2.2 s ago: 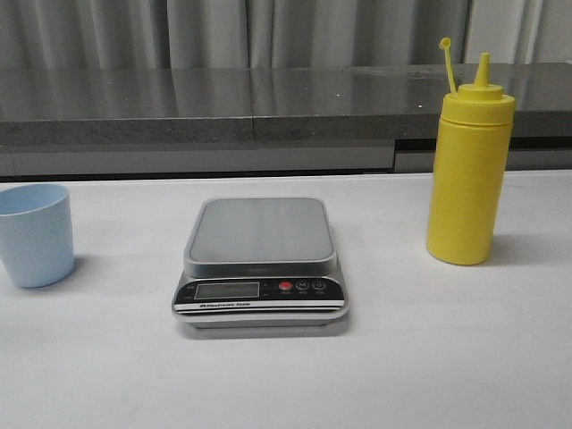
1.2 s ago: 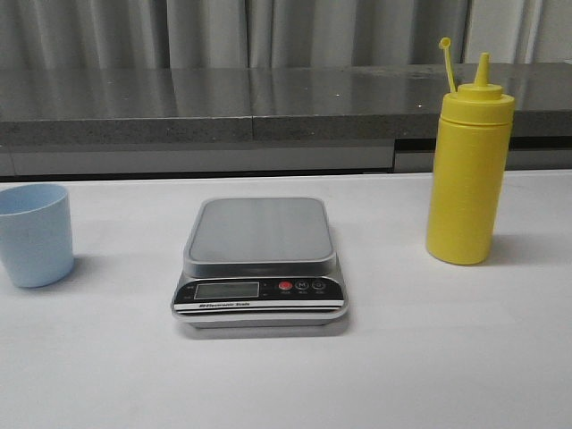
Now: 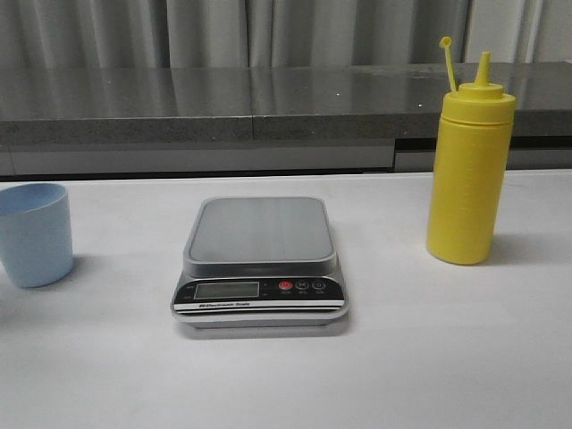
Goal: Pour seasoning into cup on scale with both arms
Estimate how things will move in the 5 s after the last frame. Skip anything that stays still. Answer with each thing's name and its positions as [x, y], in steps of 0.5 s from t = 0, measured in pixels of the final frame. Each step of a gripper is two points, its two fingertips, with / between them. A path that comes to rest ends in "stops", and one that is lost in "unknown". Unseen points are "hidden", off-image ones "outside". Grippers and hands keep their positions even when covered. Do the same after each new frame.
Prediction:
light blue cup: [34, 235] [34, 235] [33, 228] [84, 176] [174, 124] [205, 149] [235, 174] [254, 189] stops
robot's left gripper: outside outside/[15, 229] outside [41, 179]/[44, 179] [192, 131]/[195, 131] [237, 185]/[239, 185] [218, 173]/[260, 176] [185, 51]/[204, 49] outside outside outside

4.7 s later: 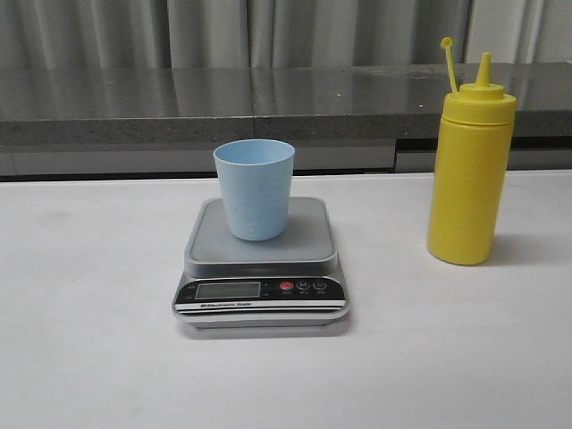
yellow squeeze bottle: [469, 171] [469, 171] [469, 171] [469, 171] [469, 171] [470, 170] [472, 169] [457, 141] [461, 100] [432, 68] [413, 65]
robot's right gripper: outside outside outside outside [507, 175]/[569, 178] [475, 198]/[531, 202] [473, 203]/[527, 209] [463, 184]/[510, 187] [464, 148]/[513, 138] [438, 109]/[472, 70] [455, 171]/[468, 123]

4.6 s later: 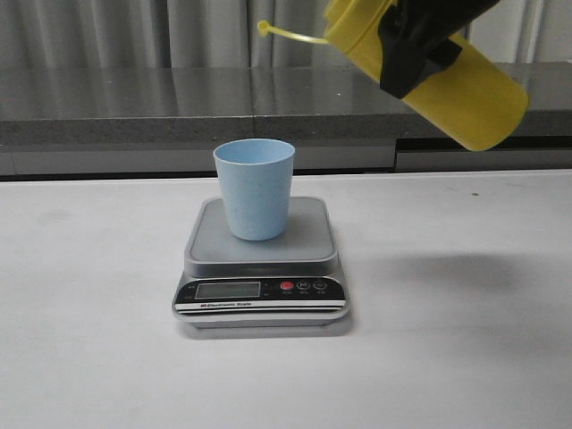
yellow squeeze bottle: [425, 63] [410, 65] [395, 68] [398, 77] [401, 86] [417, 89] [481, 69] [509, 72] [482, 110] [473, 140] [470, 160]
robot's right gripper: [432, 122]/[459, 78] [452, 164]/[464, 117] [415, 134]/[411, 83] [416, 156]/[402, 106] [415, 160]/[397, 111] [418, 152]/[417, 99] [465, 76]/[517, 41] [529, 111]/outside [494, 138]/[536, 145] [479, 185]/[519, 191] [470, 183]/[516, 189]

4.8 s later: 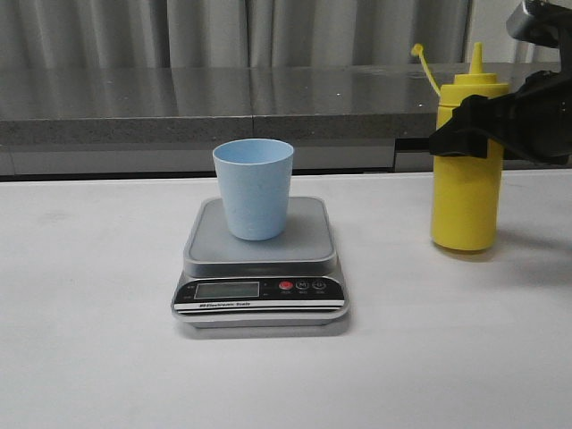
yellow squeeze bottle: [468, 158] [472, 163] [477, 168] [481, 173] stops
robot's right gripper: [473, 184]/[517, 190] [473, 191]/[519, 197] [503, 183]/[555, 188] [549, 183]/outside outside outside stops

